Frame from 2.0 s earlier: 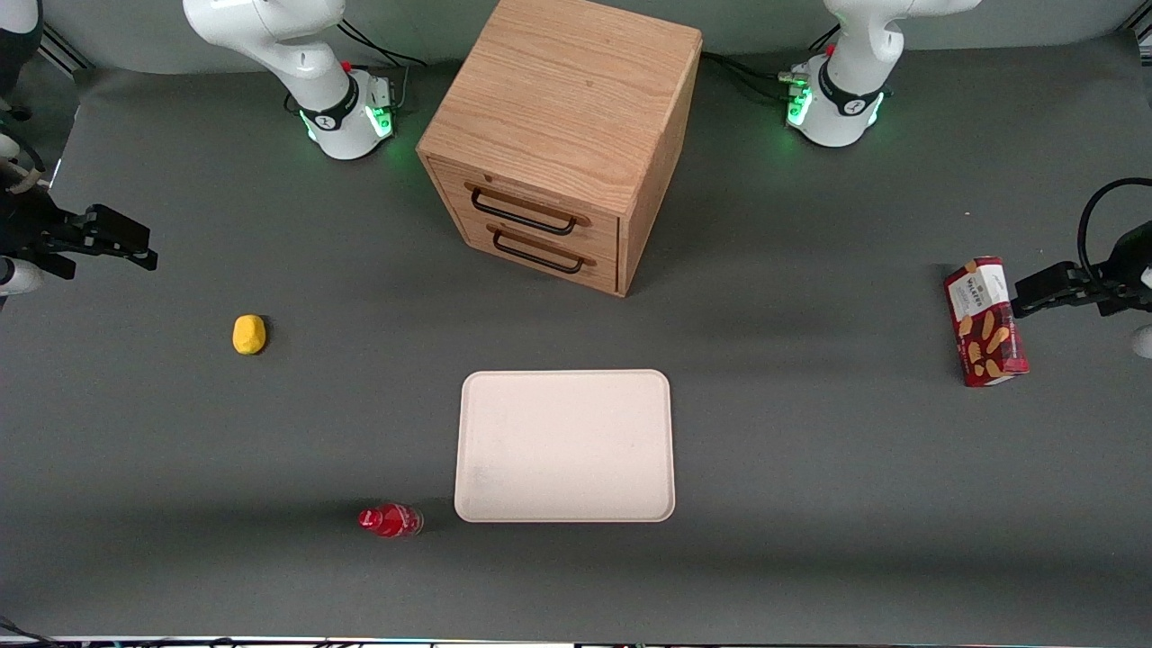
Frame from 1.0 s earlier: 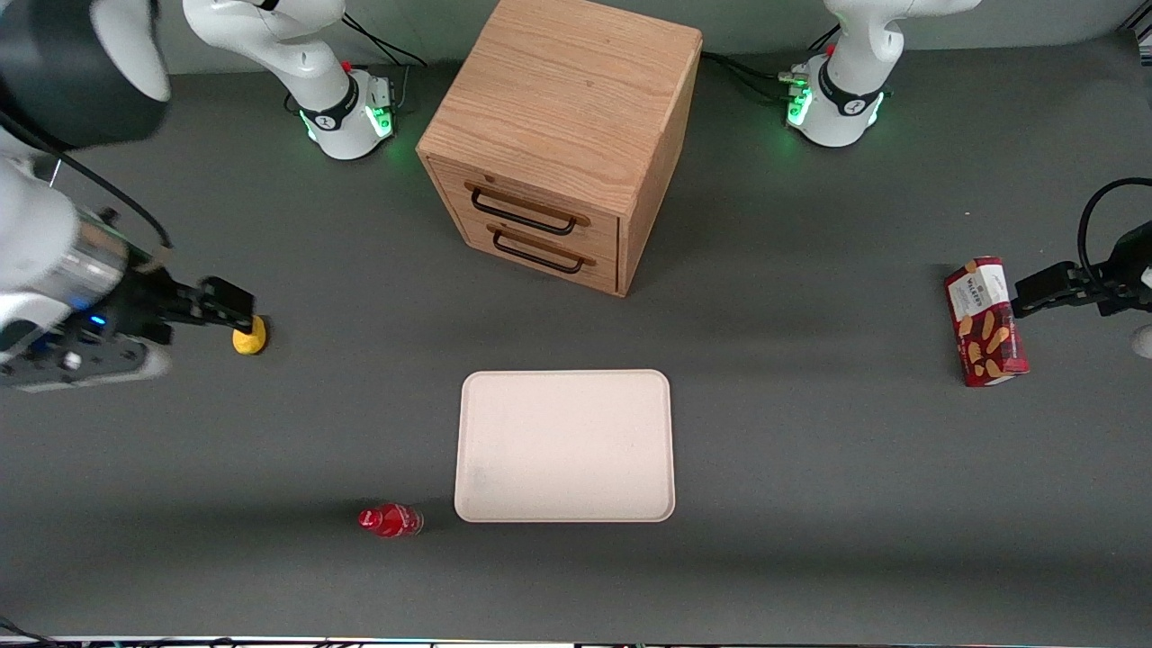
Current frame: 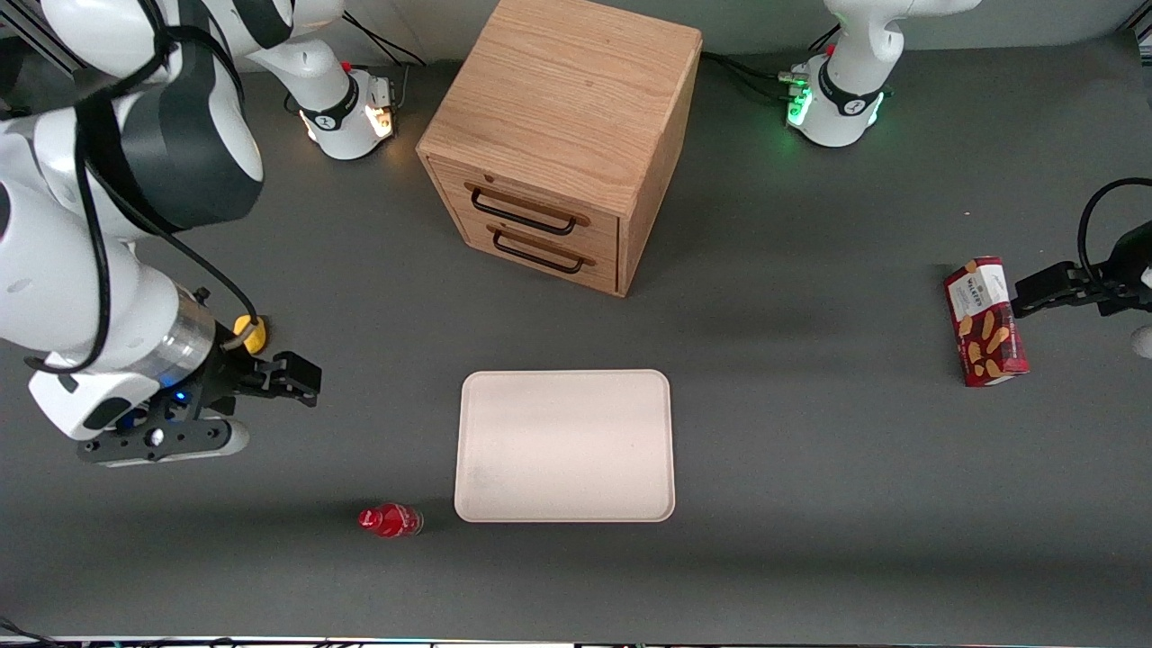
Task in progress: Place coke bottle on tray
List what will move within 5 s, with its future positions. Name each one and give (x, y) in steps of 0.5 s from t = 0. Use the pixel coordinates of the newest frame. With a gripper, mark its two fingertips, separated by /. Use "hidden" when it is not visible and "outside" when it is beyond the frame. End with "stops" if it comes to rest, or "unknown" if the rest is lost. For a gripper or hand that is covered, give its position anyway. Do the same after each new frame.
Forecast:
red coke bottle: (391, 520) (391, 520) (391, 520) (391, 520) (391, 520) (391, 520) (391, 520) (391, 520) (370, 489) (348, 453) (292, 376)
gripper: (236, 406)/(312, 399) (241, 427)/(315, 420) (277, 475)/(345, 470) (302, 515)/(364, 510) (322, 527)/(381, 523) (335, 529)/(392, 525) (343, 525)/(398, 520) (361, 524)/(391, 522) (366, 521)/(385, 520) (325, 472)/(346, 470) (249, 385)/(274, 383)

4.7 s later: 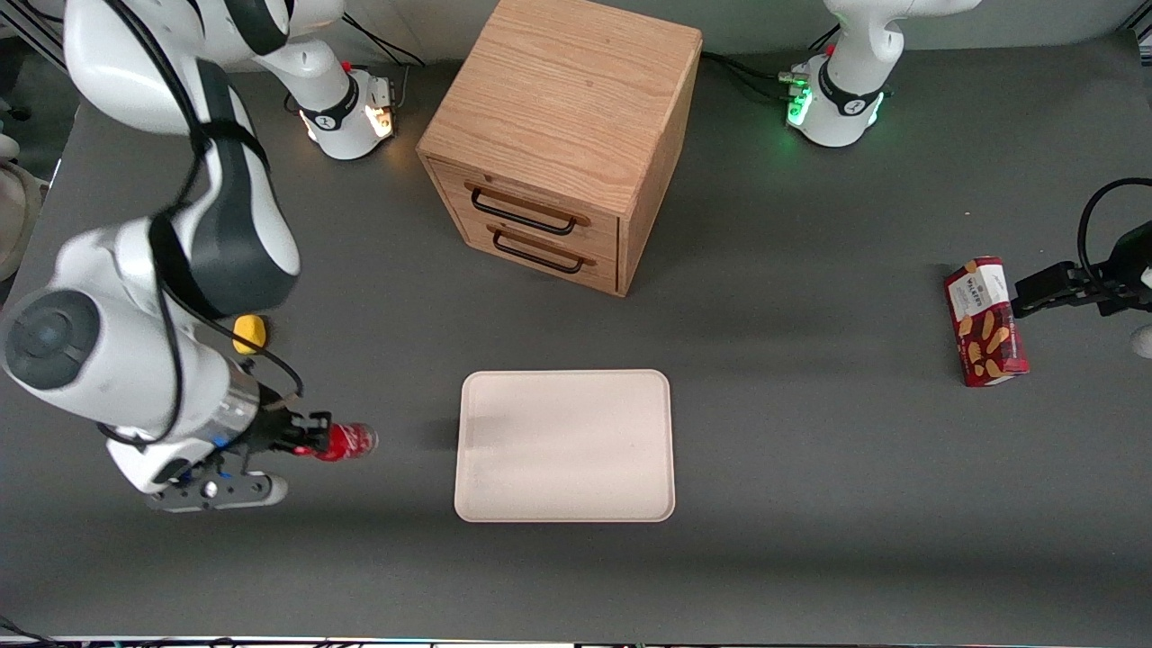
red coke bottle: (340, 441) (267, 344) (308, 336) (374, 348) (441, 360) (464, 459) (470, 469) stops
gripper: (303, 448)/(325, 446) (219, 343)/(245, 341) (223, 318)/(249, 315) (369, 292)/(394, 292) (406, 351)/(430, 351) (432, 453)/(454, 455) (444, 482)/(463, 484) (450, 477)/(469, 479) (454, 476)/(472, 478) (433, 471)/(481, 476) (348, 355)/(416, 362)

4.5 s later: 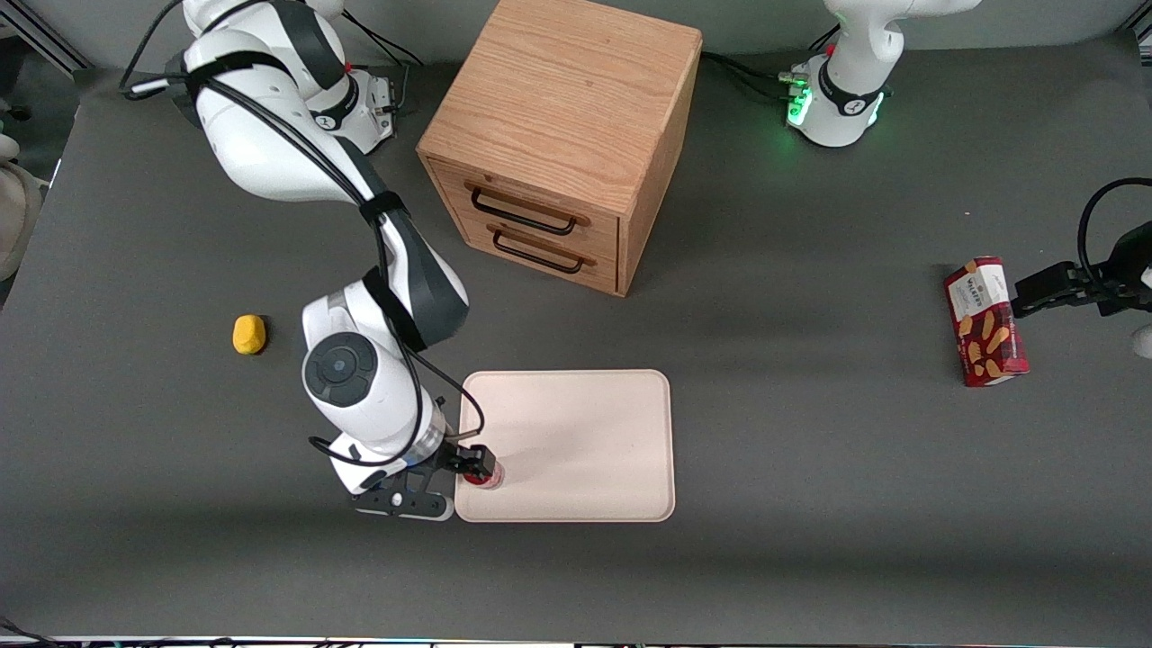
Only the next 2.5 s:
gripper: (431, 468)/(480, 473) (344, 349)/(413, 357) (263, 247)/(342, 252) (129, 252)/(210, 244) (87, 265)/(160, 254) (82, 285)/(153, 276)

